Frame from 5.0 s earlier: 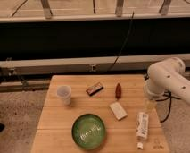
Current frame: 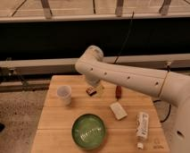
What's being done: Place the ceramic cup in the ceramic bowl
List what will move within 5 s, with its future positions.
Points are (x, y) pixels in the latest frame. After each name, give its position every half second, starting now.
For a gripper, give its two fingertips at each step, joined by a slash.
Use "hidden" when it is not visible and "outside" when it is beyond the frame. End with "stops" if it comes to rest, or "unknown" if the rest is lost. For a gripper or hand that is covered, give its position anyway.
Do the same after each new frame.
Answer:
white cup: (65, 95) (65, 95) (66, 95) (66, 95) (67, 95) (68, 95) (68, 94) (69, 94) (69, 94) stops
robot's right gripper: (100, 92)/(84, 79) (93, 91)/(77, 79) (90, 92)/(74, 81) (88, 93)/(70, 84) (85, 95)/(67, 87) (82, 97)/(64, 90) (81, 98)/(64, 91) (81, 99)/(64, 92) (82, 99)/(64, 93) (81, 99)/(66, 94) (76, 98)/(71, 96)

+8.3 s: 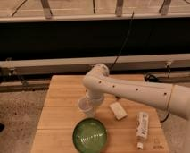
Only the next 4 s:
white cup: (87, 107) (87, 107) (85, 114) (83, 119) (85, 123) (87, 125) (90, 127) stops
robot's right gripper: (93, 108)/(91, 108) (93, 109)/(91, 108) (89, 110)/(88, 109) (91, 121)/(90, 121) (95, 125)/(90, 124) (104, 127)/(84, 123) (106, 127)/(83, 122) (108, 124)/(85, 119) (111, 122)/(88, 116)

